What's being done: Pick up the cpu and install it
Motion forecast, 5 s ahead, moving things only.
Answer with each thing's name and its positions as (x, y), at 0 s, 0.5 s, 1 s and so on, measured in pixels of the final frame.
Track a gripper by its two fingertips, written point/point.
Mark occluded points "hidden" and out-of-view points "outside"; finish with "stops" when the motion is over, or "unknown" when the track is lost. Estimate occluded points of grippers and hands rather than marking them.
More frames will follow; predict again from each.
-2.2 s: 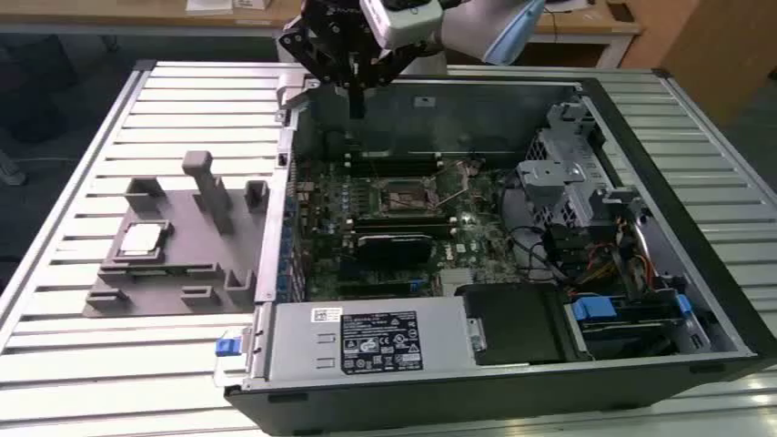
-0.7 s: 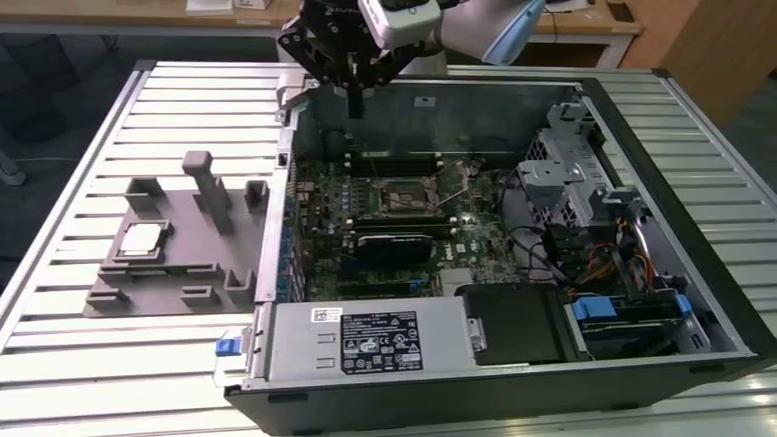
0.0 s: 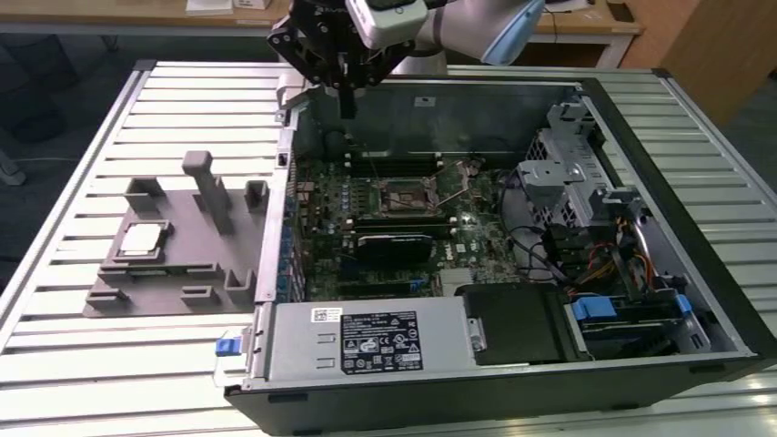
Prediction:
gripper: (350, 123)/(350, 123) (346, 123)/(345, 123) (343, 123)/(343, 123) (339, 123)/(338, 123) (334, 123)/(333, 123) (327, 123)/(326, 123) (320, 123)/(320, 123) (314, 123)/(313, 123) (308, 123)/(307, 123) (302, 123)/(301, 123) (296, 123)/(295, 123)

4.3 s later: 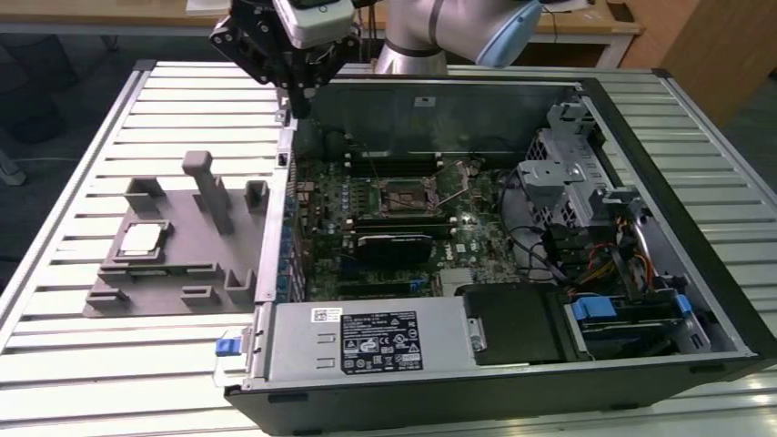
gripper: (304, 123)/(304, 123) (298, 123)/(298, 123) (293, 123)/(293, 123) (291, 123)/(291, 123) (287, 123)/(286, 123) (282, 123)/(281, 123) (277, 123)/(277, 123) (273, 123)/(273, 123) (269, 123)/(269, 123) (266, 123)/(265, 123) (261, 123)/(261, 123)

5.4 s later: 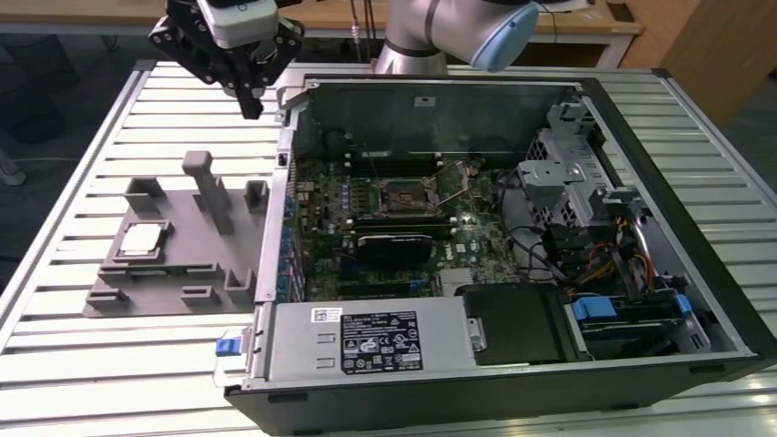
gripper: (257, 123)/(257, 123) (253, 123)/(252, 123) (248, 123)/(247, 123) (242, 123)/(242, 123) (238, 123)/(237, 123) (233, 123)/(233, 123) (228, 123)/(228, 123) (223, 123)/(222, 123) (217, 124)/(217, 124) (211, 126)/(210, 126) (204, 129)/(203, 129)

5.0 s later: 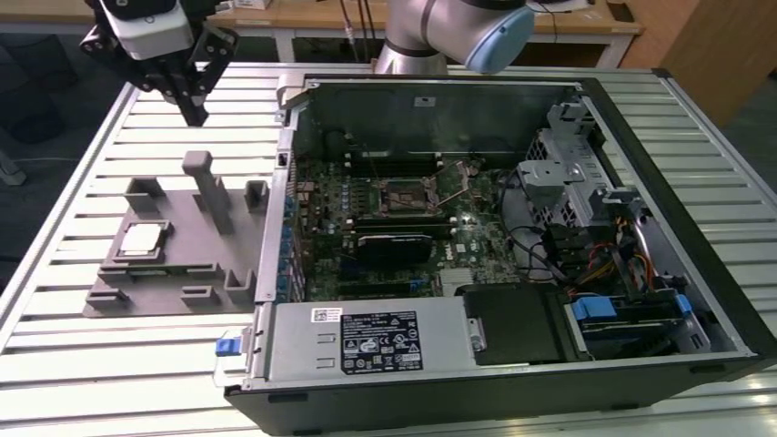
gripper: (204, 129)/(203, 129) (200, 134)/(199, 134) (197, 139)/(196, 139) (194, 143)/(193, 143) (191, 147)/(191, 147) (188, 150)/(187, 150) (185, 155)/(184, 155) (181, 160)/(181, 160) (175, 164)/(174, 164) (168, 167)/(167, 166) (162, 170)/(161, 170)

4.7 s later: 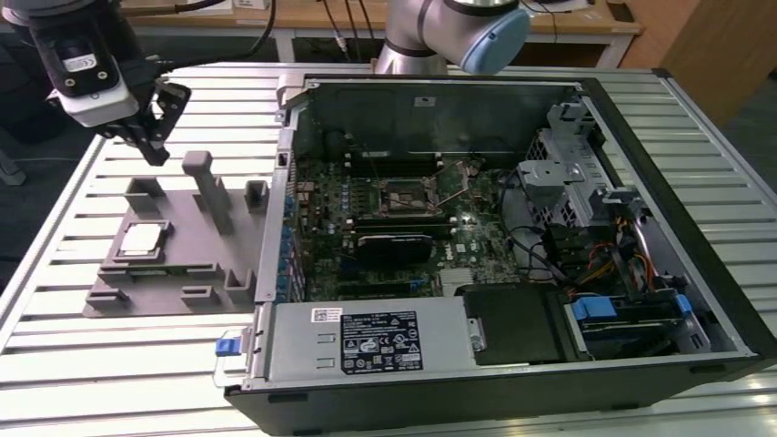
gripper: (165, 168)/(165, 168) (159, 171)/(159, 171) (154, 174)/(153, 174) (149, 178)/(149, 178) (146, 181)/(146, 181) (143, 185)/(142, 185) (140, 188)/(139, 188) (137, 191)/(136, 191) (135, 196)/(134, 195) stops

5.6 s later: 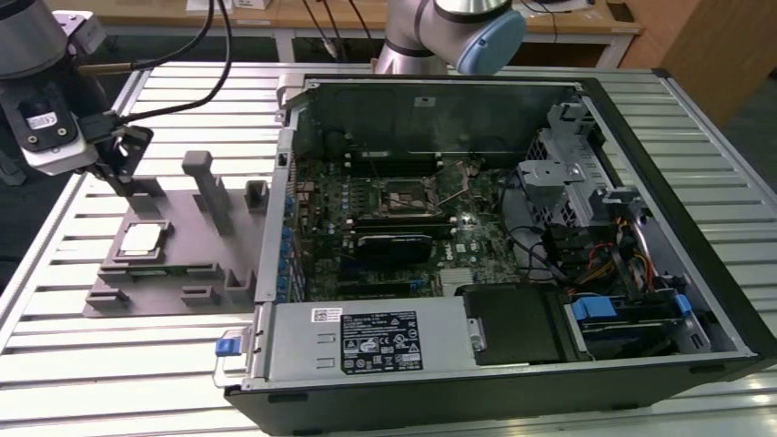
gripper: (134, 198)/(134, 198) (130, 192)/(130, 192) (128, 188)/(128, 188) (128, 188)/(127, 188) (128, 188)/(127, 188) (125, 188)/(124, 188) (120, 189)/(120, 189) (115, 190)/(115, 190) (114, 194)/(113, 194) (116, 198)/(116, 198) (119, 203)/(119, 203)

